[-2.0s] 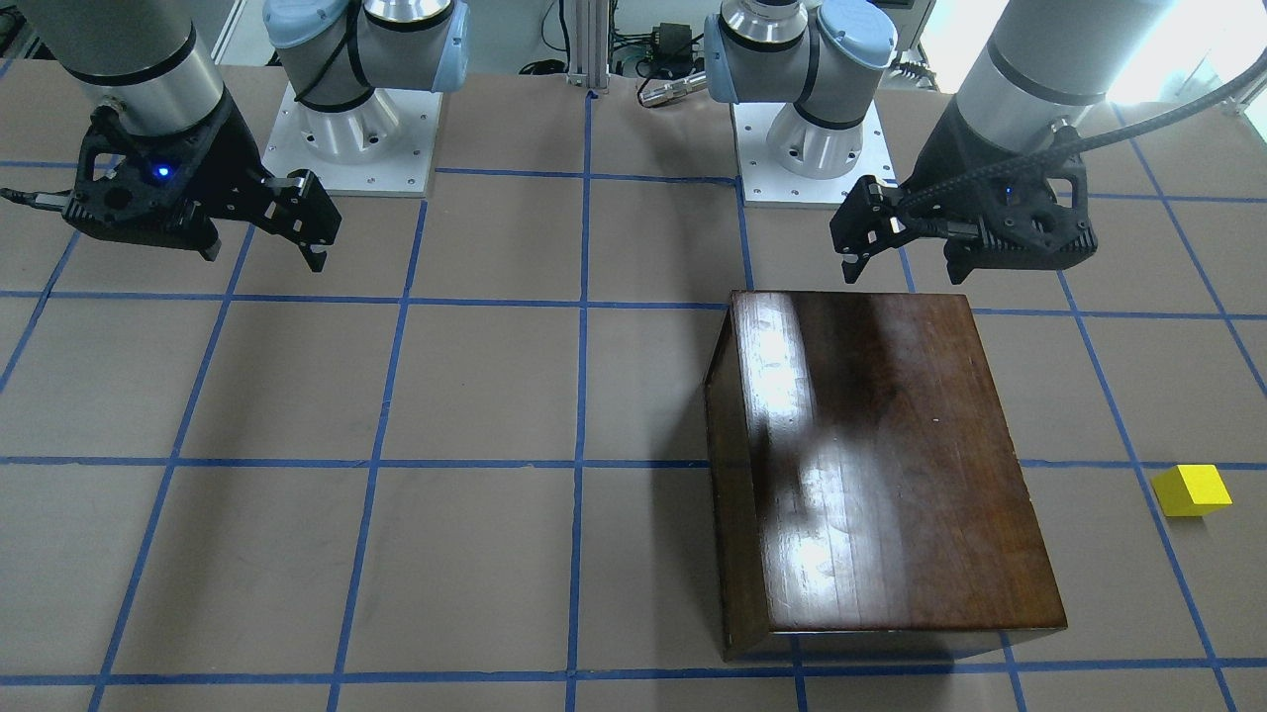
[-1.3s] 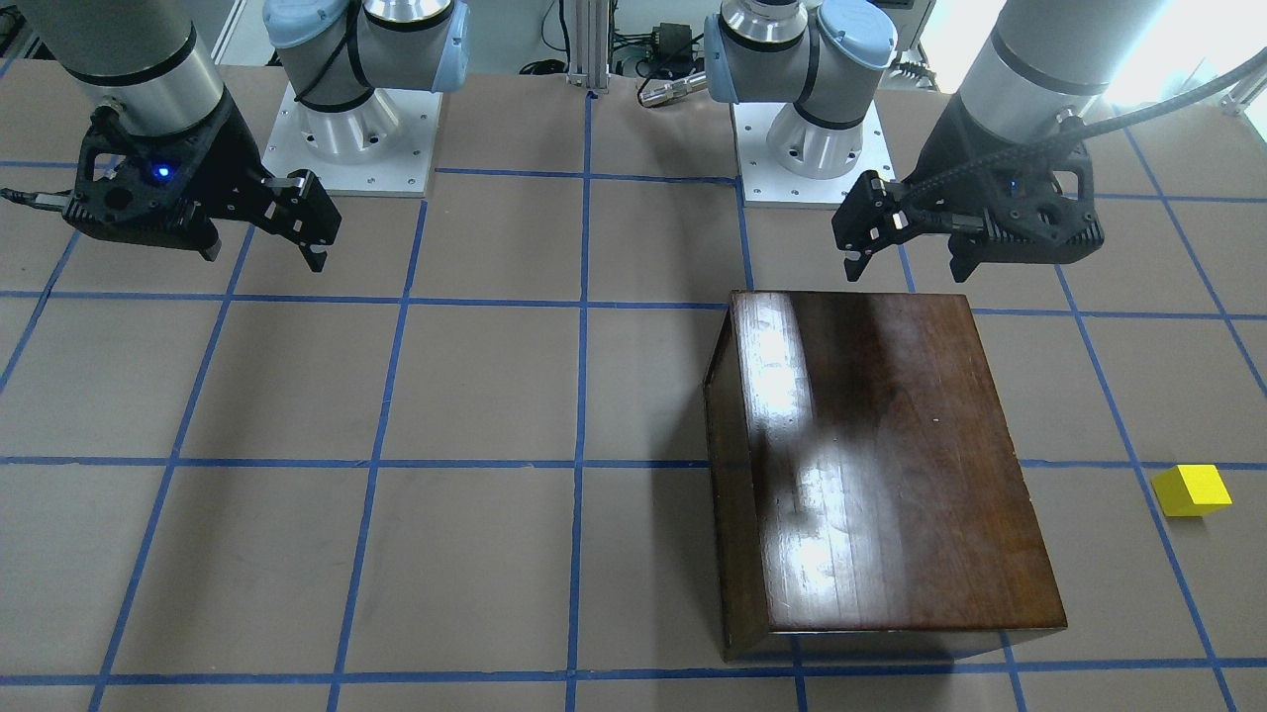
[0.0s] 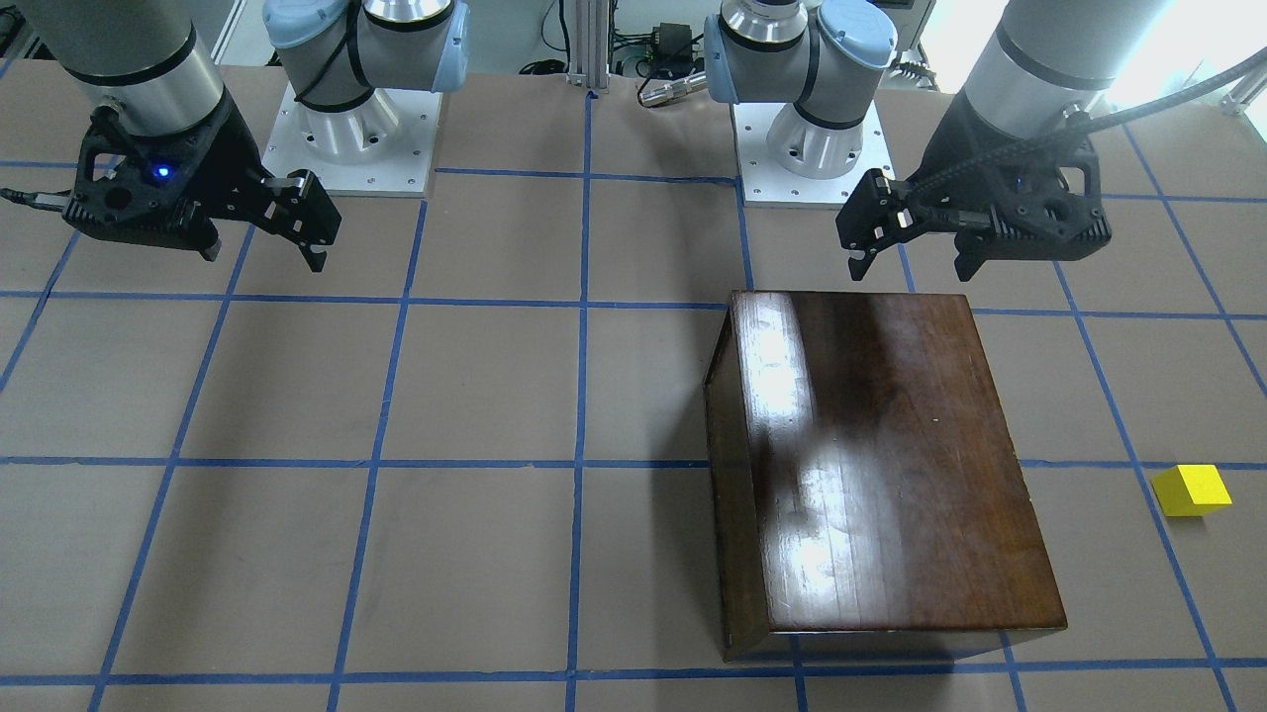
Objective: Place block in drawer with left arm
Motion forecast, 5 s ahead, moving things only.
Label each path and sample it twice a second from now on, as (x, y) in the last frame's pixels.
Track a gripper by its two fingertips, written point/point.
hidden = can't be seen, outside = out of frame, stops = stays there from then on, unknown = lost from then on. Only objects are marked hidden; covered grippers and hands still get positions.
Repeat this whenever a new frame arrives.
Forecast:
robot's left gripper: (952, 274)/(854, 274) (966, 284)/(870, 285) (1056, 322)/(960, 325) (1121, 395)/(1034, 399) (1146, 443)/(1068, 439) (1126, 465)/(1060, 455) (1078, 477)/(1023, 467) (1060, 480)/(1007, 470) (1049, 481)/(998, 472) (1034, 479)/(985, 470) (1035, 481)/(989, 473)

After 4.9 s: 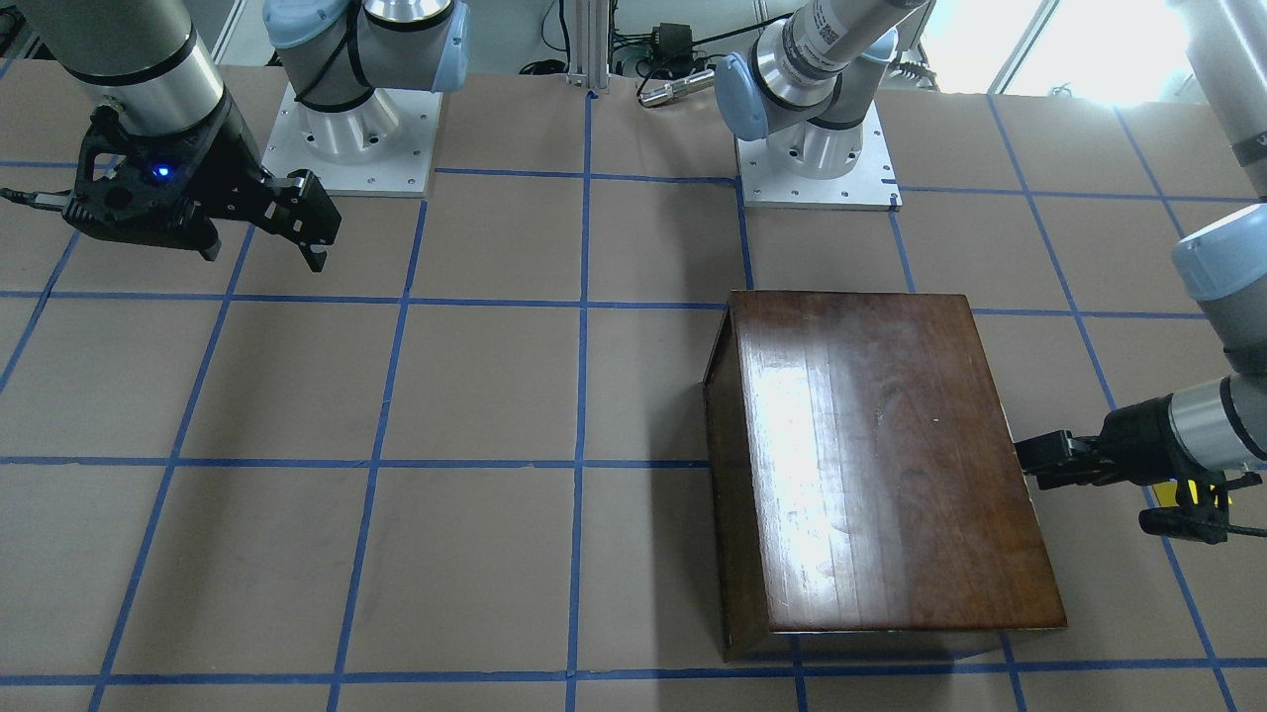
wooden drawer: hidden (905, 469) (922, 469) (933, 469) (945, 469) (957, 469) (967, 469) (976, 469) (982, 469) stops
robot's left gripper: (1035, 480)/(988, 472) (1043, 481)/(998, 474) (1062, 476)/(1019, 471) (1071, 474)/(1027, 469) (1077, 474)/(1033, 469) (1088, 472)/(1044, 469) (1100, 471)/(1054, 468) (1114, 469)/(1065, 466) (1124, 466)/(1074, 464) (1132, 465)/(1079, 462) (1139, 464)/(1085, 461)

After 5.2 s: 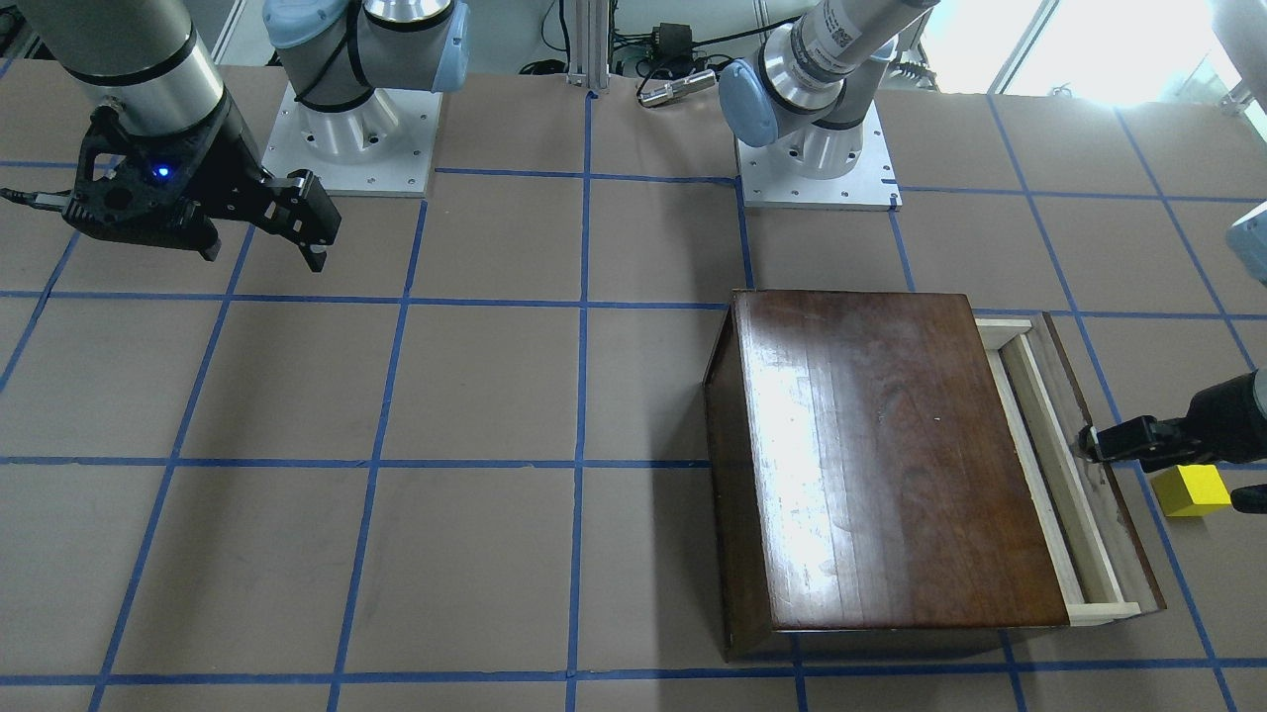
robot's left gripper: (1140, 464)/(1086, 460) (1146, 460)/(1090, 456) (1150, 457)/(1095, 454) (1160, 456)/(1104, 454) (1161, 457)/(1105, 454) (1168, 459)/(1111, 457) (1200, 460)/(1137, 459) (1235, 465)/(1165, 465) (1248, 477)/(1180, 476) (1259, 487)/(1190, 483) (1244, 491)/(1177, 485)

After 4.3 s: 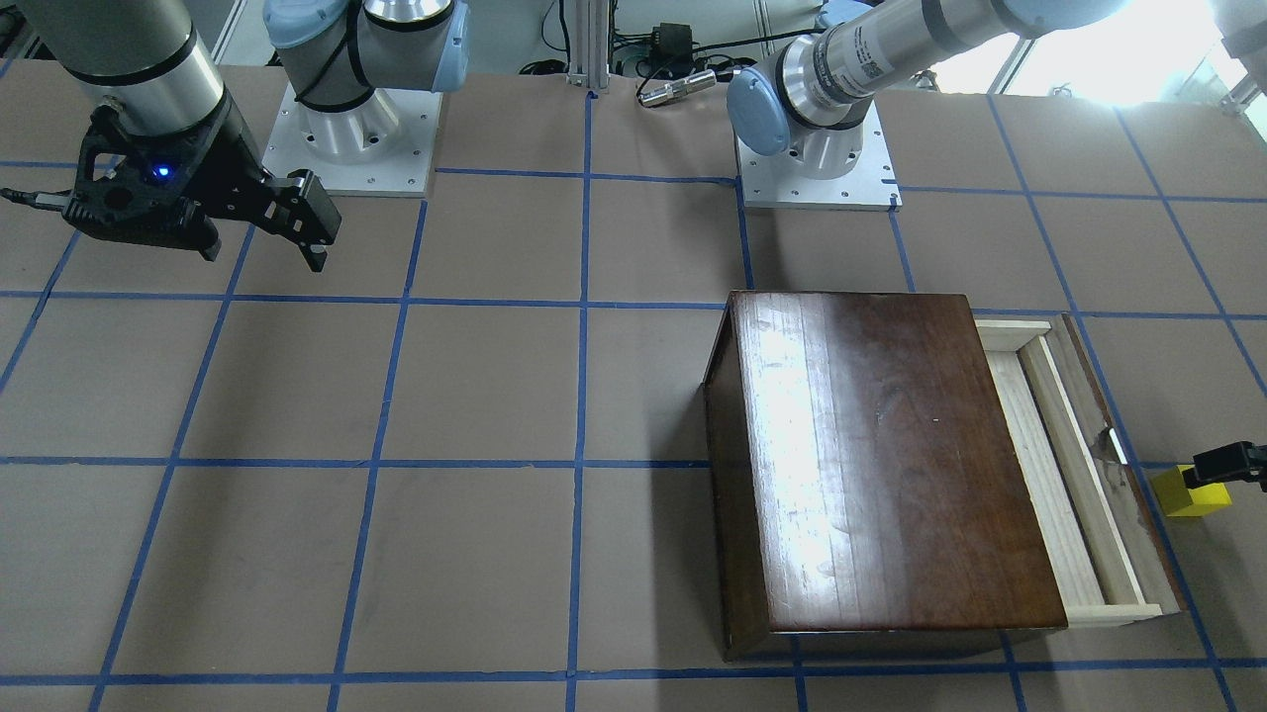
yellow block: (1192, 490) (1192, 490) (1192, 490) (1193, 489) (1207, 474) (1221, 460) (1227, 444) (1212, 426) (1185, 412) (1122, 416) (1069, 423)
robot's left gripper: (1257, 482)/(1188, 479) (1250, 491)/(1182, 486) (1234, 493)/(1168, 485) (1222, 494)/(1161, 487) (1208, 494)/(1165, 489) (1225, 487)/(1187, 482) (1250, 450)/(1208, 445) (1238, 425)/(1193, 422) (1186, 403)/(1141, 404) (1113, 408)/(1069, 410) (1073, 431)/(1031, 431)

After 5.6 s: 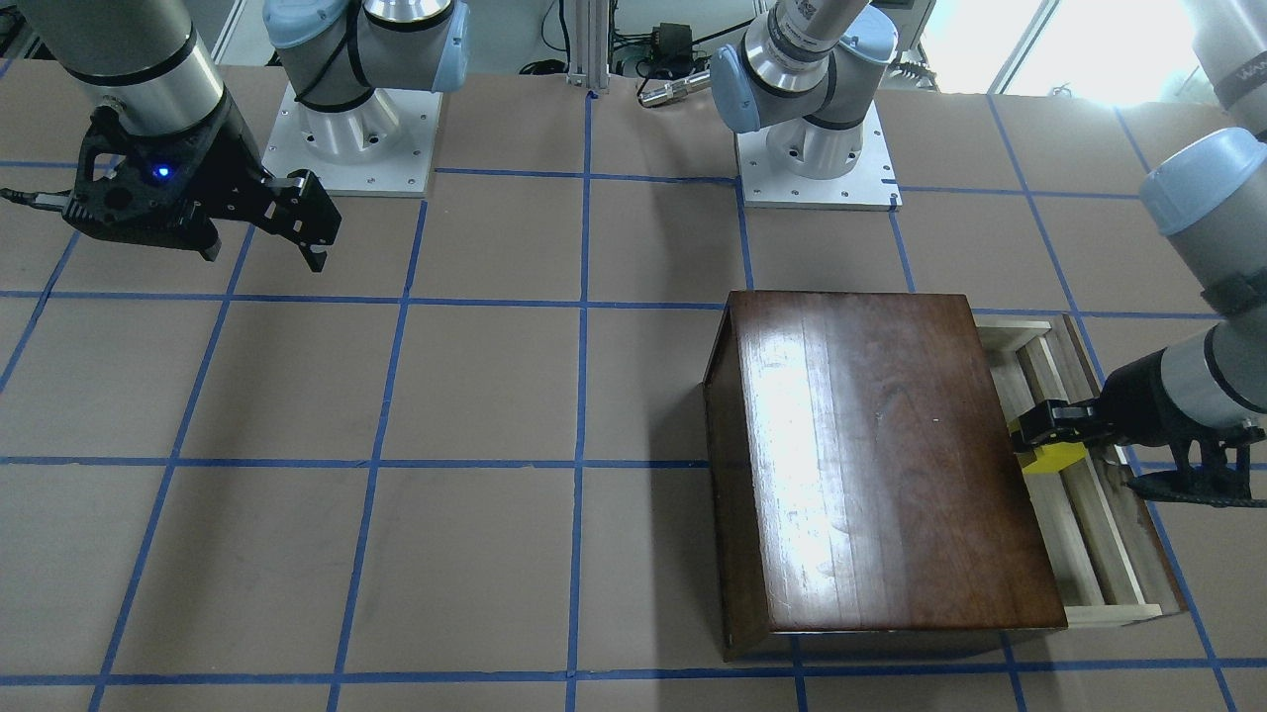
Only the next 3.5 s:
robot's left gripper: (1058, 445)/(1016, 444) (1095, 435)/(1020, 433) (1118, 361)/(1037, 357) (1091, 278)/(1005, 279) (994, 279)/(900, 276) (946, 286)/(849, 282) (959, 297)/(859, 296) (963, 296)/(863, 295)

